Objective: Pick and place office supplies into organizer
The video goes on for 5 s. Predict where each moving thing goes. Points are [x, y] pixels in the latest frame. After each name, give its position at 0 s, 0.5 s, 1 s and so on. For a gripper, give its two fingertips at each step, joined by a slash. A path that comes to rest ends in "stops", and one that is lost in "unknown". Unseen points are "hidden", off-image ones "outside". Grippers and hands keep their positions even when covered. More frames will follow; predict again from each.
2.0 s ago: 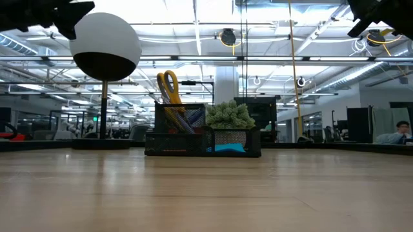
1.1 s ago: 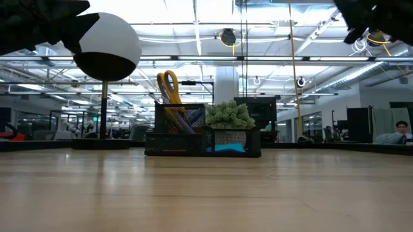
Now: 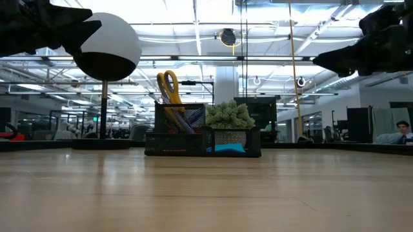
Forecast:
robot's left gripper: [100, 22]/[91, 13] [100, 24]/[91, 14] [100, 36]/[89, 29] [106, 57]/[99, 52] [105, 60]/[98, 56] [105, 61]/[98, 56] [105, 61]/[98, 56] [105, 61]/[98, 57] [105, 61]/[98, 57] [105, 61]/[98, 57] [106, 57]/[99, 52]

